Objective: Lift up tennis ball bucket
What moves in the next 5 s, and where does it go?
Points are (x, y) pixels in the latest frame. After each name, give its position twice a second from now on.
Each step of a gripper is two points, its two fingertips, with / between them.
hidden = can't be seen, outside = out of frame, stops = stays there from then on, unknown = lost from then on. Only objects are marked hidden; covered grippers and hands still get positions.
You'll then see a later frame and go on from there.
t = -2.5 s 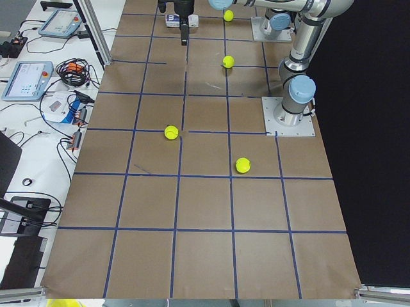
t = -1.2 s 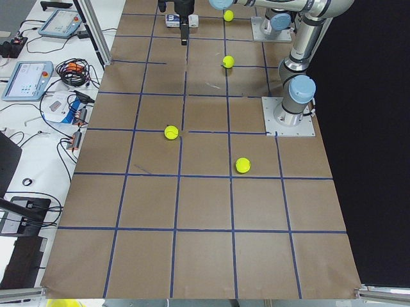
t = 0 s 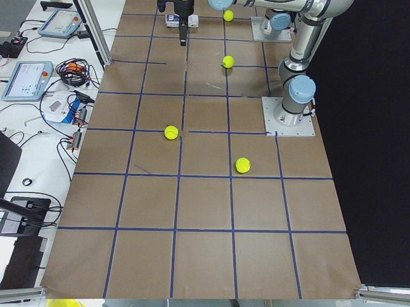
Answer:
white and blue tennis ball can: (182, 21) (182, 21) (182, 21) (182, 21) (182, 21) (182, 21) (182, 21) (182, 21) (180, 20) (177, 18) (173, 17)
robot's right gripper: outside outside outside outside outside (186, 10)/(186, 2) (184, 16)/(185, 9) (183, 21)/(183, 13) (183, 26)/(183, 18) (182, 24)/(182, 19) (175, 22)/(173, 16)

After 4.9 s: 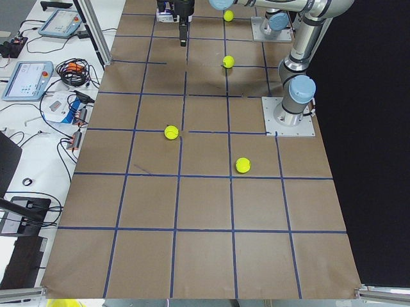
white and blue tennis ball can: (174, 16) (168, 25) (163, 34) (162, 42) (162, 51) (162, 56) (162, 58) stops
robot's left gripper: (183, 46)/(184, 33) (183, 47)/(184, 33) (183, 47)/(184, 33) (183, 46)/(184, 33) (183, 47)/(184, 33) (183, 47)/(184, 33) (183, 47)/(184, 33) (182, 47)/(183, 33) (171, 57)/(173, 43) (165, 63)/(165, 47) (164, 67)/(164, 51)
robot's right gripper: (176, 22)/(174, 16) (172, 31)/(166, 25) (170, 39)/(161, 34) (169, 48)/(159, 44) (167, 54)/(157, 51) (170, 58)/(159, 55) (173, 58)/(159, 55) (164, 50)/(150, 45) (158, 28)/(146, 18) (168, 0)/outside outside

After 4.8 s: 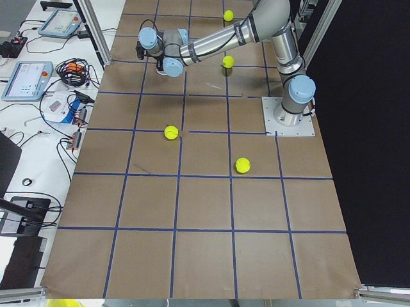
white and blue tennis ball can: (165, 60) hidden hidden hidden hidden (153, 57) (155, 59) (158, 61) stops
robot's left gripper: (164, 67)/(164, 50) (164, 67)/(163, 52) (166, 64)/(165, 53) (164, 45)/(164, 44) (155, 36)/(155, 35) (157, 41)/(157, 40) (158, 49)/(158, 48) (160, 51)/(161, 51) (164, 51)/(164, 51) (161, 52)/(166, 46) (164, 37)/(170, 27)

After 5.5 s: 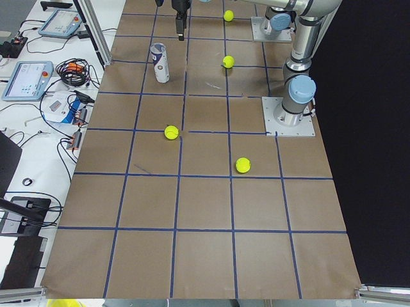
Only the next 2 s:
robot's left gripper: (182, 41)/(184, 29) (189, 45)/(189, 32) stops

